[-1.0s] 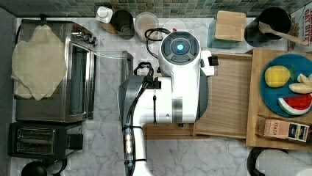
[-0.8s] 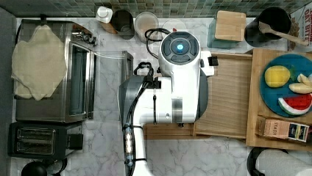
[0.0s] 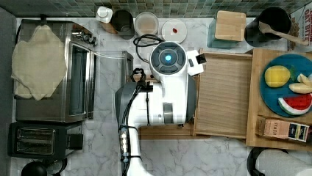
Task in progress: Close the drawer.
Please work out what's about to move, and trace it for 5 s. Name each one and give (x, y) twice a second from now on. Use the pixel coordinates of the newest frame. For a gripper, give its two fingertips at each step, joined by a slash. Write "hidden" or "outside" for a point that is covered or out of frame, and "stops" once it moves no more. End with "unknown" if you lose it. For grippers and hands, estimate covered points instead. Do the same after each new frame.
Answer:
wooden drawer with black handle: (224, 94) (224, 94) (224, 94) (224, 94) (224, 94) (226, 94) (235, 95) (256, 97) (273, 98) stops
gripper: (173, 81)/(169, 79) (166, 90)/(162, 89) (162, 93)/(157, 92) (167, 93)/(164, 93) (177, 94)/(173, 93) (183, 92)/(179, 92) (193, 93)/(189, 93) (216, 96)/(212, 96) (232, 99)/(228, 99) stops

